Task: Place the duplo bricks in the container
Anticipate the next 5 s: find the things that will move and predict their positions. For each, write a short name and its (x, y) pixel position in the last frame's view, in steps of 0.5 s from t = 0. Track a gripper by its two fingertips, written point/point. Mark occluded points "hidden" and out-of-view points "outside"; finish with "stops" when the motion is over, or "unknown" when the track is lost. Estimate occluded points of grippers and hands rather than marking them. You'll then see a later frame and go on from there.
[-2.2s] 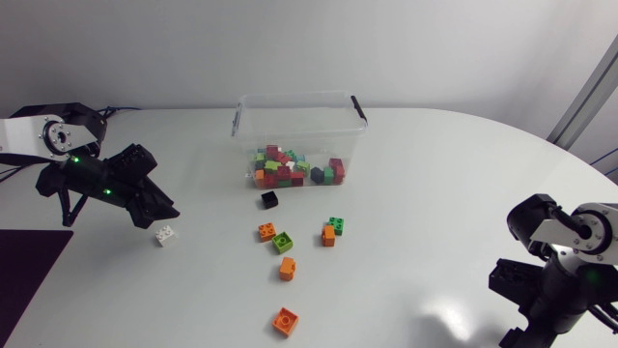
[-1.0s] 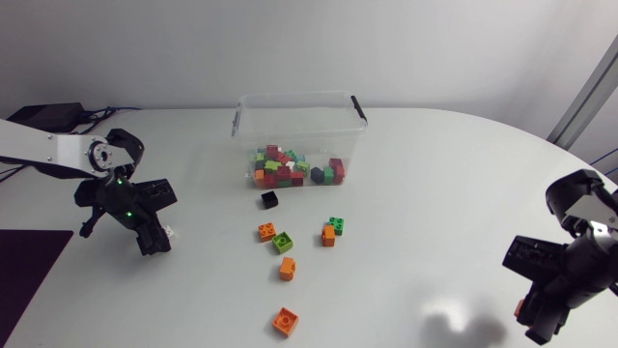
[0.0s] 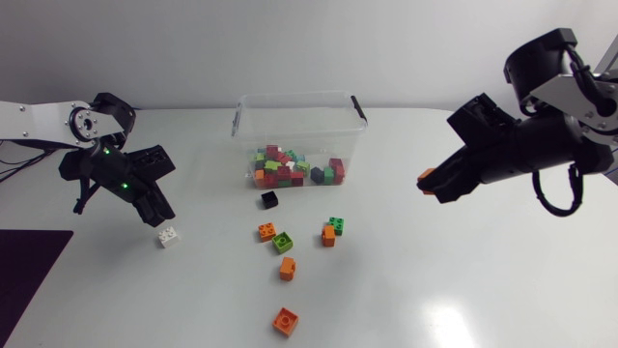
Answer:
white duplo brick: (168, 237) (170, 238) (170, 237) (168, 231) (190, 165) (226, 112) (255, 126) (269, 170) stops
orange duplo brick: (429, 181) (399, 137) (377, 102) (370, 82) (328, 104) (320, 154) stops
robot's left gripper: (169, 210)/(175, 222) (162, 215)/(174, 239) (167, 232)/(175, 249) (172, 229)/(176, 238) (192, 166)/(198, 175) (225, 93)/(234, 101) (251, 98)/(260, 105) (248, 89)/(271, 106) (212, 118)/(229, 149) (218, 187)/(226, 220) (236, 218)/(242, 248)
robot's right gripper: (416, 192)/(426, 184) (383, 156)/(393, 149) (363, 106)/(374, 100) (359, 88)/(369, 84) (320, 109)/(330, 105) (314, 118)/(341, 105) (339, 191)/(359, 163) (347, 234)/(358, 203) (342, 244)/(351, 214) (334, 240)/(342, 212) (333, 238)/(337, 226)

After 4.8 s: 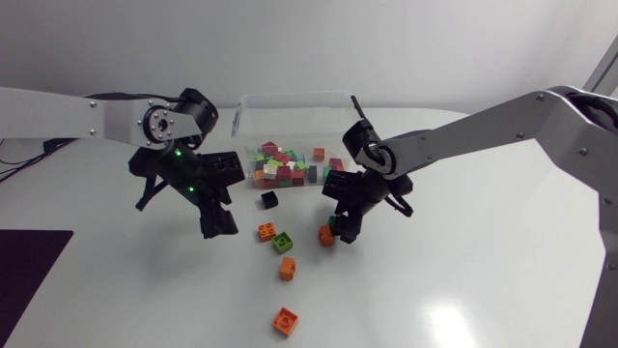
green duplo brick: (335, 224) (345, 205) (355, 186) (352, 145) (329, 102) (321, 118) (319, 161) stops
orange duplo brick: (267, 231) (267, 231) (267, 231) hidden hidden (243, 174) (258, 110) (268, 108) (267, 133) (267, 158) (267, 158)
robot's left gripper: (229, 207)/(235, 238) (247, 218)/(255, 247) (259, 222)/(266, 247) (270, 230)/(273, 242) (254, 222)/(258, 233) (248, 168)/(254, 180) (260, 101)/(269, 110) (268, 96)/(278, 102) (259, 91)/(284, 104) (233, 82)/(258, 108) (238, 150)/(247, 185)
robot's right gripper: (332, 240)/(337, 218) (344, 221)/(348, 211) (353, 201)/(357, 190) (347, 157)/(353, 146) (324, 114)/(333, 106) (311, 120)/(326, 110) (316, 124)/(341, 105) (339, 186)/(359, 159) (336, 257)/(337, 217) (332, 256)/(328, 220) (334, 257)/(326, 227)

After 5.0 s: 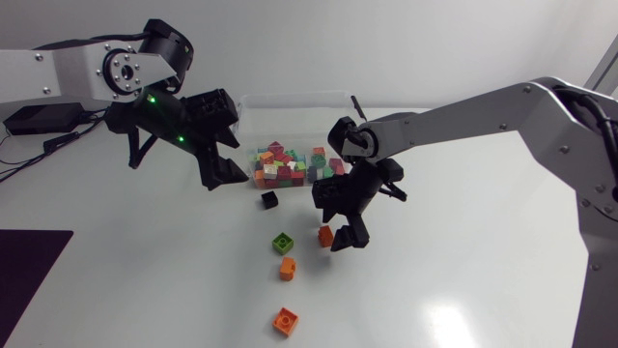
orange duplo brick: (325, 236) (325, 236) (348, 222) (370, 208) (392, 194) (370, 142) (344, 108) (306, 148) (315, 164) (315, 164) hidden
lime green duplo brick: (282, 243) (282, 243) (283, 243) (283, 243) (284, 243) (278, 224) (272, 198) (267, 147) (278, 84) (279, 83) (279, 115)
robot's left gripper: (238, 150)/(247, 185) (253, 170)/(251, 209) (273, 206)/(260, 244) (290, 225)/(271, 260) (287, 234)/(274, 253) (280, 239)/(273, 250) (268, 200)/(263, 213) (262, 148)/(263, 162) (273, 90)/(279, 102) (274, 88)/(281, 96) (251, 85)/(274, 103)
robot's right gripper: (334, 257)/(326, 227) (329, 252)/(324, 237) (347, 237)/(344, 225) (382, 231)/(379, 217) (388, 211)/(386, 197) (375, 151)/(377, 140) (331, 112)/(337, 105) (299, 116)/(313, 103) (316, 127)/(337, 106) (330, 213)/(346, 184) (310, 271)/(321, 233)

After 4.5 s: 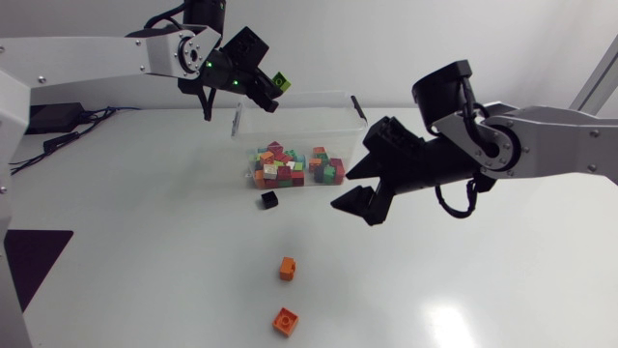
orange duplo brick: (319, 154) (324, 154) (329, 154) stops
lime green duplo brick: (279, 83) (279, 115) (280, 146) (280, 165) stops
orange duplo brick: (288, 269) (288, 269) (288, 269) (288, 269) hidden hidden (331, 209) (323, 177) (312, 138) hidden (309, 175)
black duplo brick: (269, 199) (269, 199) (269, 199) (269, 199) (269, 199) (269, 199) (269, 199) (267, 194) (263, 187) (260, 167) (265, 121)
robot's left gripper: (274, 88)/(281, 96) (251, 85)/(274, 103) (196, 94)/(222, 119) (194, 163)/(210, 193) (231, 192)/(241, 222) (248, 191)/(260, 219) (266, 190)/(278, 216) (275, 200)/(279, 211) (270, 198)/(274, 209) (262, 169)/(267, 182) (265, 103)/(273, 114)
robot's right gripper: (330, 213)/(346, 184) (310, 271)/(321, 233) (294, 293)/(305, 257) (282, 288)/(293, 254) (284, 284)/(288, 271) (295, 274)/(300, 261) (315, 235)/(320, 221) (323, 157)/(331, 146) (307, 123)/(315, 115) (295, 116)/(307, 107) (314, 119)/(339, 100)

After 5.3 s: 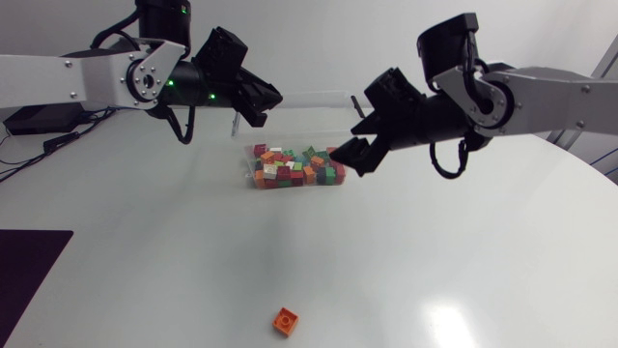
black duplo brick: (273, 94) (279, 130) (292, 148) (298, 150) stops
orange duplo brick: (285, 322) (285, 322) (285, 322) (285, 322) (284, 322) (283, 323) (283, 314) (287, 263) (291, 213) (311, 128) (312, 88)
robot's left gripper: (274, 94)/(282, 103) (275, 86)/(293, 101) (217, 72)/(248, 91) (160, 81)/(196, 100) (124, 98)/(165, 116) (108, 112)/(151, 132) (102, 133)/(146, 153) (94, 164)/(141, 183) (97, 188)/(145, 204) (86, 192)/(138, 208) (56, 198)/(111, 201)
robot's right gripper: (327, 164)/(350, 139) (314, 263)/(329, 224) (313, 333)/(307, 281) (309, 343)/(290, 296) (308, 344)/(280, 303) (308, 335)/(279, 305) (293, 330)/(281, 318) (293, 304)/(285, 288) (293, 238)/(293, 221) (313, 132)/(321, 119) (312, 97)/(322, 88)

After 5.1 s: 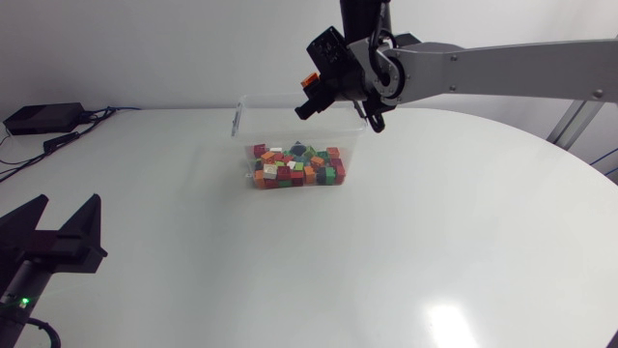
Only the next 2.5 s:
orange duplo brick: (311, 82) (319, 134) (324, 164) stops
robot's left gripper: (52, 200)/(107, 200) (50, 204)/(105, 203) (63, 206)/(116, 207) (66, 207)/(119, 209) (71, 208)/(123, 210) (75, 211)/(127, 213)
robot's right gripper: (309, 96)/(319, 88) (311, 105)/(336, 87) (418, 67)/(467, 46) (503, 96)/(566, 84) (523, 143)/(592, 133) (515, 177)/(582, 170)

